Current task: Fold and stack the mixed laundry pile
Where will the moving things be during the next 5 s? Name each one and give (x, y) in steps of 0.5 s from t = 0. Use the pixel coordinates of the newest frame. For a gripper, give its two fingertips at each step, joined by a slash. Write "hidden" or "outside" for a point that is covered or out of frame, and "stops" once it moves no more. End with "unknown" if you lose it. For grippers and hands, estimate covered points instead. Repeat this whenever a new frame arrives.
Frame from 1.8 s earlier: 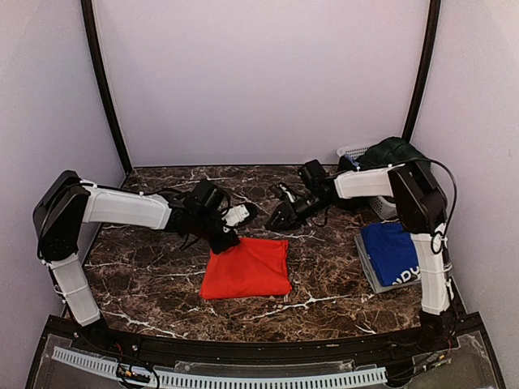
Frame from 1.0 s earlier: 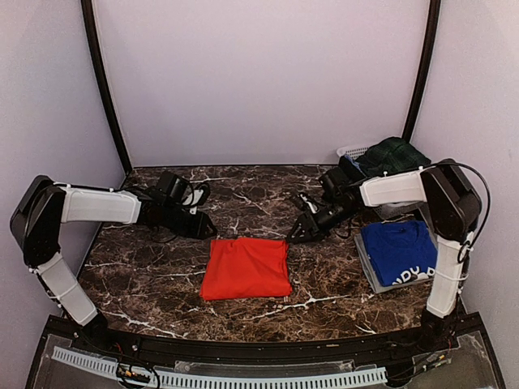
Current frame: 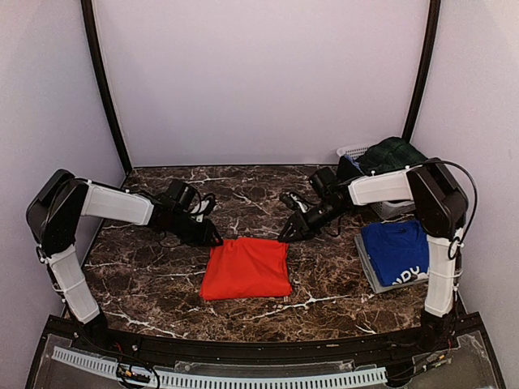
red t-shirt: (247, 268) (247, 267) (246, 262) (244, 258) (242, 254) (242, 253) (242, 253) (242, 253) (242, 254) (242, 255) (242, 250)
robot's left gripper: (216, 243)/(222, 243) (220, 242)/(221, 242) (212, 228)/(212, 228) (206, 236)/(206, 236) (197, 231)/(205, 230) (157, 175)/(185, 169) (210, 254)/(230, 254) (230, 270)/(247, 263) (221, 263)/(236, 253) (229, 237)/(244, 227) (212, 222)/(233, 219)
robot's right gripper: (279, 240)/(284, 241) (282, 241)/(282, 241) (284, 230)/(284, 230) (283, 228)/(284, 228) (279, 222)/(284, 222) (290, 159)/(306, 162) (262, 228)/(269, 238) (246, 256)/(256, 271) (261, 251)/(269, 265) (243, 215)/(251, 226) (268, 210)/(276, 221)

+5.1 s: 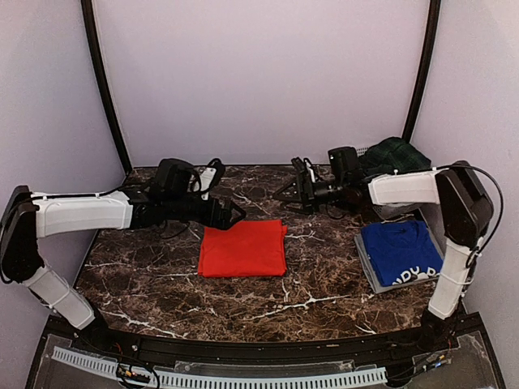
red t-shirt: (242, 249) (242, 249) (243, 249) (245, 250) (248, 250) (249, 251) (253, 251) (294, 241) (294, 242) (293, 245) (280, 254)
robot's left gripper: (221, 209)/(244, 216) (268, 252)/(276, 266) (276, 267)/(279, 278) (283, 265)/(283, 266) (286, 251)/(286, 252) (285, 255)/(286, 256) (283, 255)/(287, 262) (249, 235)/(264, 250) (223, 224)/(241, 237) (175, 207)/(197, 210) (158, 211)/(177, 206)
robot's right gripper: (274, 198)/(282, 208) (298, 234)/(309, 244) (299, 238)/(310, 248) (297, 238)/(308, 252) (280, 245)/(290, 262) (270, 243)/(277, 257) (268, 253)/(269, 254) (312, 231)/(313, 231) (362, 202)/(363, 201) (275, 259)/(276, 257) (223, 269)/(245, 254)

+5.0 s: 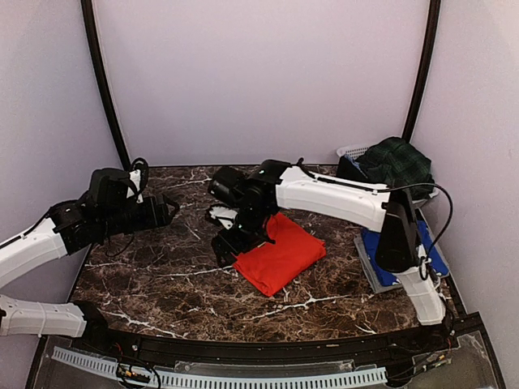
red t-shirt: (279, 254) (277, 254) (270, 257) (256, 262) (258, 265) (262, 271) (263, 274) (263, 274) (263, 274) (263, 274) (272, 275)
robot's left gripper: (159, 212)/(178, 207) (235, 239)/(247, 239) (232, 252)/(240, 251) (239, 234)/(249, 238) (261, 280)/(266, 286) (273, 294)/(278, 309) (291, 294)/(294, 311) (295, 306)/(295, 309) (302, 288)/(303, 289) (303, 289)/(303, 289) (300, 292)/(300, 293)
robot's right gripper: (221, 266)/(243, 252) (287, 215)/(298, 215) (284, 260)/(293, 259) (292, 245)/(303, 247) (281, 243)/(289, 246) (289, 223)/(298, 228) (310, 261)/(320, 267) (312, 270)/(323, 279) (300, 274)/(313, 286) (290, 275)/(299, 286) (286, 277)/(286, 278)

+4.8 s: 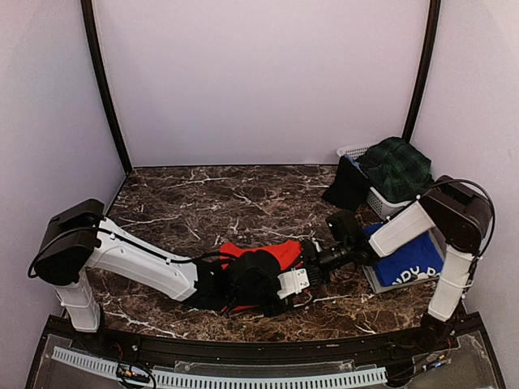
red t-shirt: (263, 274) (284, 277) (334, 265) (373, 250) (385, 238) (387, 242) (388, 247) (391, 248) (393, 249) stops
robot's left gripper: (301, 291)/(301, 292) (295, 283)/(300, 302) (284, 282)/(292, 307) (284, 281)/(293, 307) (282, 279)/(290, 306) (281, 277)/(290, 304) (280, 275)/(289, 302) (279, 272)/(288, 300) (266, 257)/(279, 280) (280, 249)/(295, 268) (278, 249)/(293, 269)
robot's right gripper: (284, 274)/(290, 281) (297, 271)/(298, 272) (352, 261)/(354, 261) (384, 238)/(386, 238) (397, 223)/(399, 223) (403, 223)/(405, 223) (406, 229)/(409, 229) (398, 228)/(428, 223) (386, 203)/(417, 201) (379, 226)/(403, 240) (403, 233)/(422, 255)

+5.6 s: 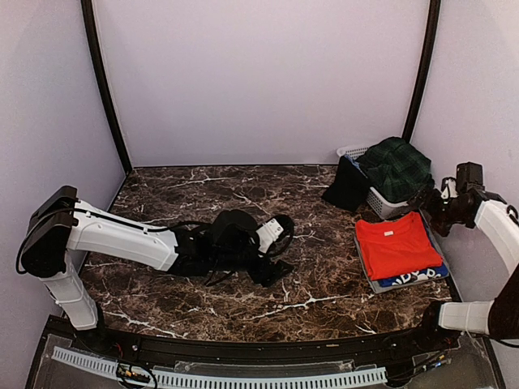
dark green plaid garment: (396, 169) (396, 169) (396, 169) (396, 169) (396, 169) (396, 169) (396, 169) (395, 170) (394, 164) (367, 147) (306, 161)
robot's left gripper: (275, 248)/(292, 269) (297, 250)/(313, 270) (293, 250)/(311, 270) (293, 249)/(311, 269) (274, 238)/(297, 252) (243, 213)/(270, 219) (235, 220)/(263, 224) (234, 223)/(262, 227) (232, 221)/(261, 225) (218, 209)/(247, 210) (166, 188)/(193, 179)
robot's right gripper: (408, 201)/(428, 222) (393, 207)/(410, 225) (404, 203)/(422, 222) (402, 224)/(417, 249) (408, 217)/(425, 242) (414, 144)/(432, 161) (373, 152)/(392, 158) (374, 170)/(380, 171) (383, 131)/(384, 131) (346, 76)/(346, 76) (292, 57)/(292, 57)

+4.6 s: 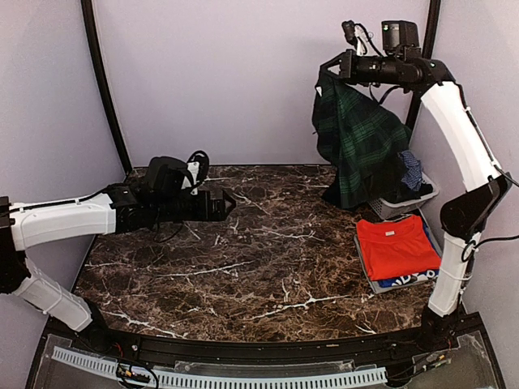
dark green plaid garment: (357, 141) (287, 169) (269, 231) (265, 245) (264, 247) (265, 248) (266, 248) (266, 248) (269, 248) (273, 264) (272, 285)
robot's left gripper: (205, 204)/(234, 203) (160, 187)/(187, 177) (171, 201)/(198, 195) (210, 231)/(233, 235) (228, 226)/(250, 232) (222, 232)/(242, 234) (222, 231)/(242, 232) (223, 230)/(244, 230) (215, 206)/(236, 209) (214, 176)/(224, 203) (269, 217)/(268, 249)
robot's right gripper: (321, 69)/(322, 69) (288, 56)/(288, 56) (295, 174)/(305, 179) (299, 217)/(312, 217) (298, 279)/(306, 276) (301, 267)/(309, 264) (288, 251)/(295, 253) (284, 242)/(290, 244) (275, 190)/(276, 190) (280, 192)/(280, 191) (285, 241)/(284, 239)

